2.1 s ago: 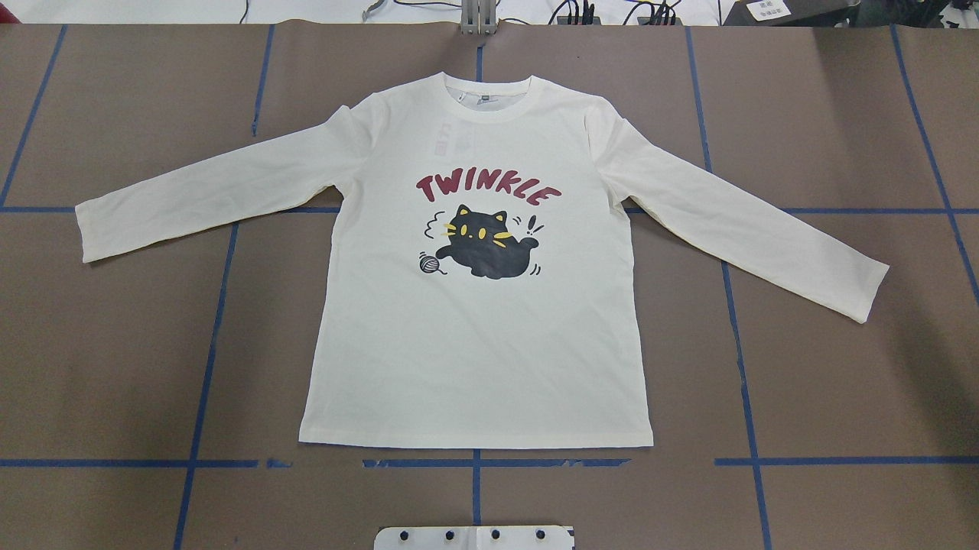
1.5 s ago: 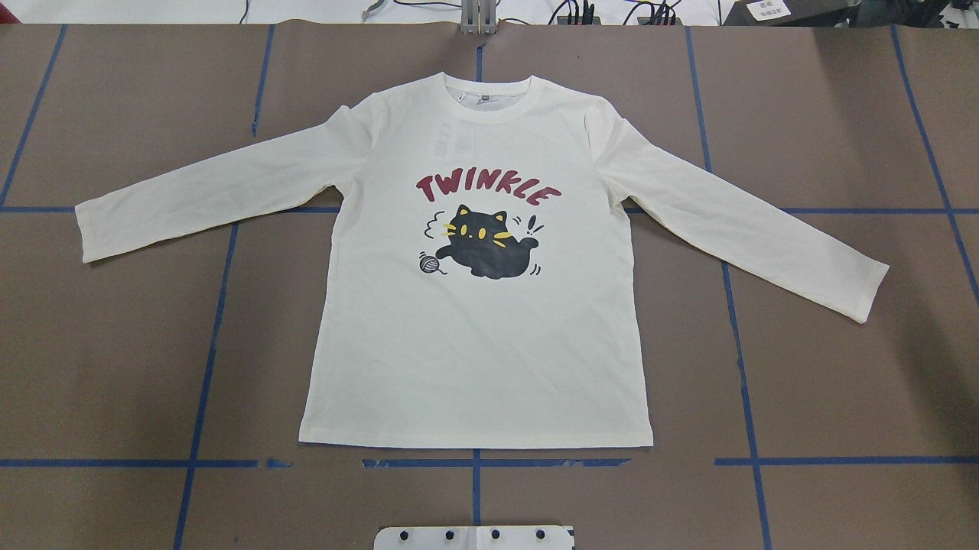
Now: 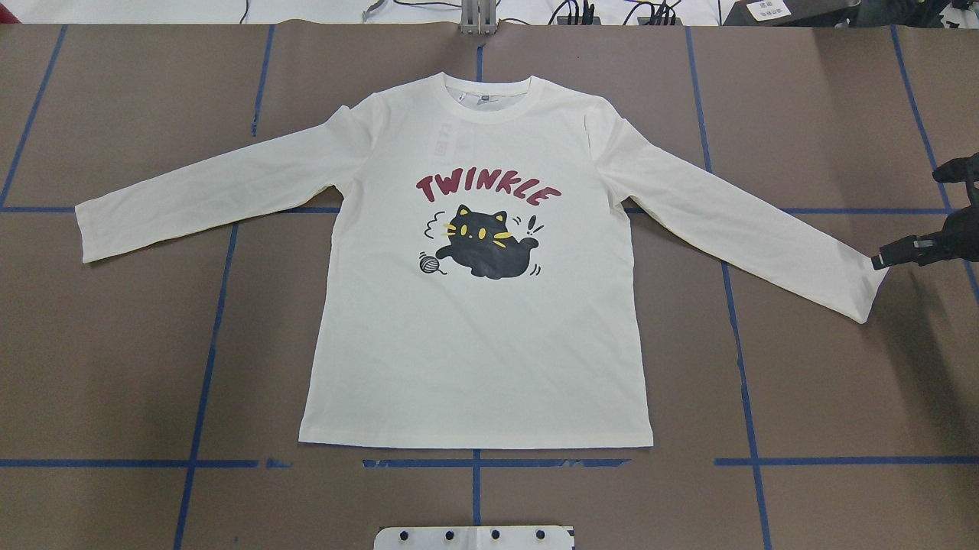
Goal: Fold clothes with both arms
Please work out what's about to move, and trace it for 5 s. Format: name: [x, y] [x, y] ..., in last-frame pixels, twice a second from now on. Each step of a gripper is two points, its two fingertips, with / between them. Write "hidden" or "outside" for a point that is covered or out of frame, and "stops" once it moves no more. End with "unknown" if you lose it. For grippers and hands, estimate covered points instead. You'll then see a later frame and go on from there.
robot's right gripper: [872, 267]/[915, 264] [883, 272]/[892, 272] [880, 269]/[880, 269] [873, 271]/[888, 271] [862, 254]/[910, 259] [860, 252]/[904, 257] [860, 254]/[902, 259] [861, 257]/[902, 263] [863, 262]/[900, 267] [875, 270]/[879, 270] [861, 263]/[861, 263]

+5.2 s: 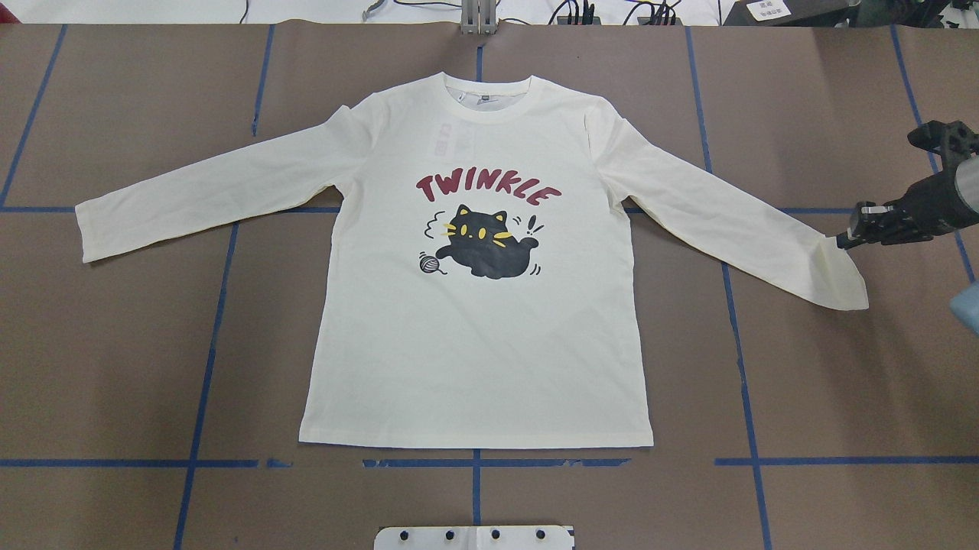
white long-sleeve shirt: [479, 258] [464, 257] [450, 258] stops
robot's left gripper: outside outside outside outside outside [4, 221]/[52, 222] [56, 211]/[96, 209] [64, 193]/[98, 193] [66, 199]/[92, 200] [76, 208]/[99, 209] [91, 212]/[93, 213]
robot's right gripper: [837, 242]/[837, 242] [703, 152]/[703, 153] [441, 160]/[441, 160] [337, 237]/[339, 237] [297, 241]/[335, 249] [359, 195]/[417, 214] [531, 167]/[583, 187] [578, 171]/[630, 189] stops

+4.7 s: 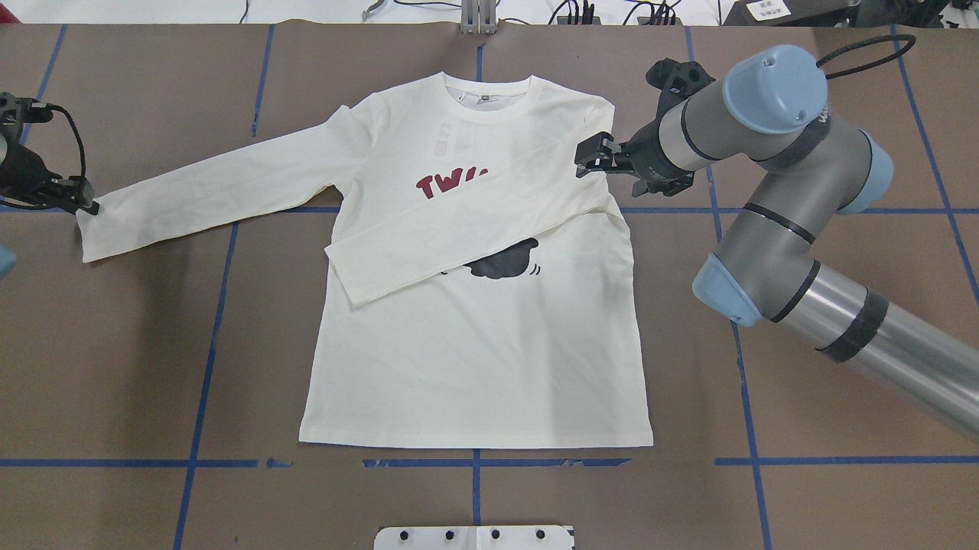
white long-sleeve shirt: [444, 260] [444, 260] [451, 261] [466, 264] [474, 267] stops
robot's left gripper: [78, 210]/[100, 211] [95, 212]/[97, 212] [146, 195]/[147, 195] [293, 159]/[294, 159] [510, 202]/[512, 201] [616, 249]/[617, 248] [634, 255]/[640, 254] [636, 249]/[656, 243] [531, 250]/[563, 240] [458, 263]/[489, 251] [439, 264]/[471, 252]
robot's right gripper: [580, 173]/[631, 190] [580, 173]/[631, 191] [608, 166]/[658, 184] [732, 165]/[783, 174] [800, 171]/[851, 178] [808, 173]/[859, 181] [809, 177]/[859, 185] [802, 179]/[852, 188] [702, 235]/[752, 255] [608, 346]/[654, 373] [628, 402]/[670, 433]

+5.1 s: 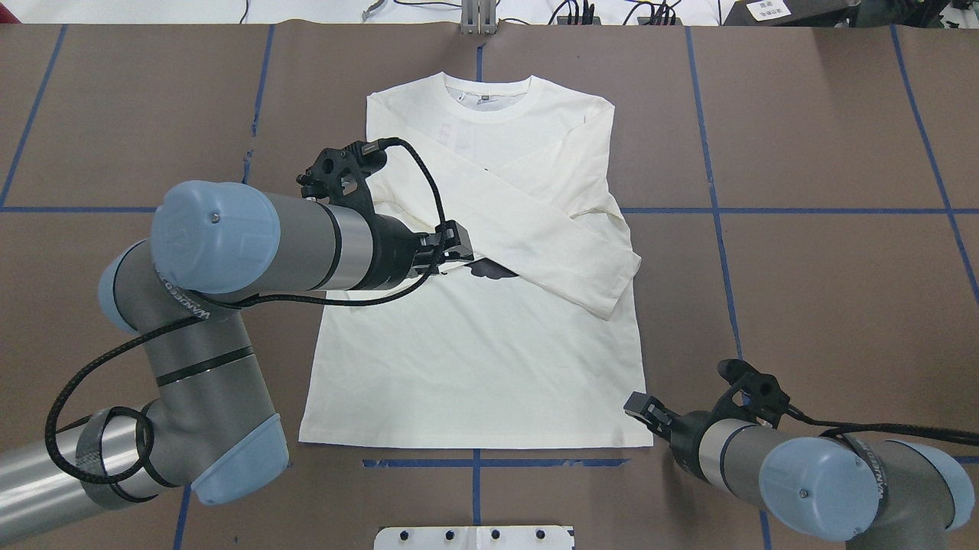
robot's left gripper: [438, 264]/[471, 251] [436, 261]/[468, 248] [435, 261]/[467, 249] [431, 263]/[463, 251] [422, 266]/[454, 253] [358, 308]/[389, 294] [312, 367]/[343, 351] [300, 426]/[331, 409] [303, 449]/[331, 434] [305, 449]/[327, 438] [321, 444]/[322, 444]
robot's right gripper: [630, 406]/[671, 437] [635, 417]/[672, 446] [631, 426]/[665, 453] [634, 436]/[657, 454] [645, 444]/[645, 444] [650, 442]/[651, 442] [665, 442]/[666, 443] stops

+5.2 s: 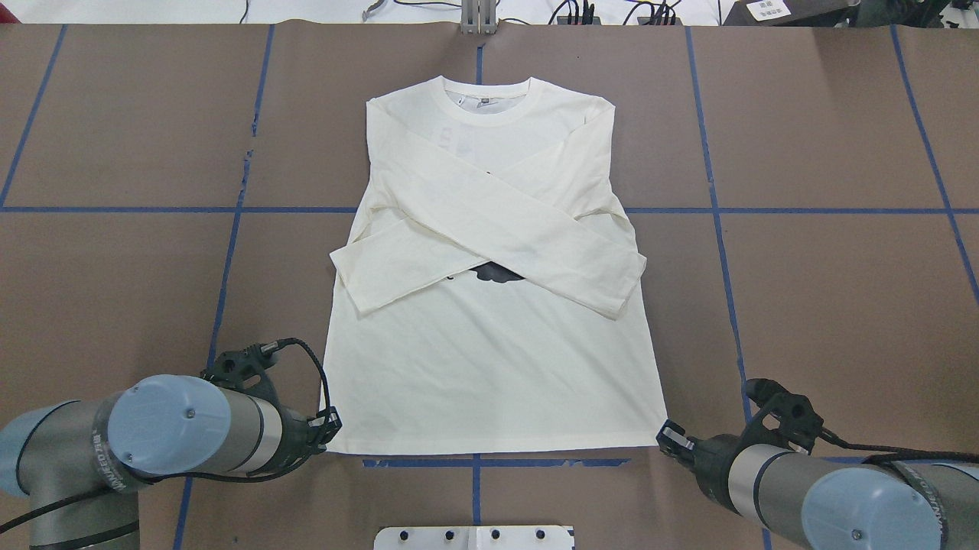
white long-sleeve shirt: [489, 275] [494, 311] [493, 324] [493, 285] [492, 241] [491, 231] stops
robot's left gripper: [321, 444]/[321, 444] [305, 490]/[306, 490] [318, 491]/[318, 491] [343, 325]/[343, 324] [344, 202]/[345, 202] [344, 161]/[344, 161] [346, 153]/[347, 152] [337, 150]/[344, 147] stops
robot's right gripper: [664, 448]/[665, 449] [676, 500]/[676, 500] [672, 470]/[672, 470] [665, 335]/[665, 336] [650, 213]/[650, 214] [649, 178]/[649, 179] [644, 175]/[645, 176] [637, 155]/[645, 160] [630, 191]/[656, 209] [632, 267]/[668, 297] [625, 286]/[659, 317]

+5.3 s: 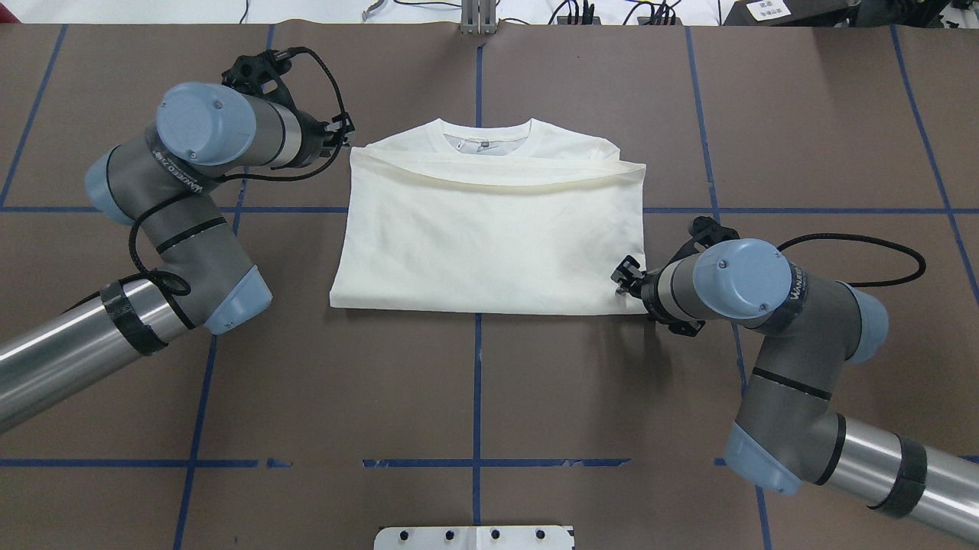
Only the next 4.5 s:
white long-sleeve shirt: [493, 223] [497, 229] [535, 280] [584, 358] [588, 368] [592, 377] [589, 380] [581, 376] [528, 331] [500, 260]
robot's left gripper: [329, 150]/[346, 142] [330, 151]/[347, 143] [342, 153]/[360, 145] [358, 188]/[377, 177] [370, 272]/[395, 255] [394, 365]/[424, 344] [402, 368]/[429, 349] [407, 342]/[410, 341] [390, 219]/[393, 218] [427, 118]/[429, 116]
robot's right gripper: [623, 290]/[649, 313] [635, 300]/[638, 303] [663, 389]/[666, 391] [683, 530]/[689, 534] [662, 516]/[707, 542] [639, 322]/[689, 363] [645, 283]/[694, 322] [647, 280]/[695, 319] [646, 272]/[694, 310] [620, 261]/[667, 299]

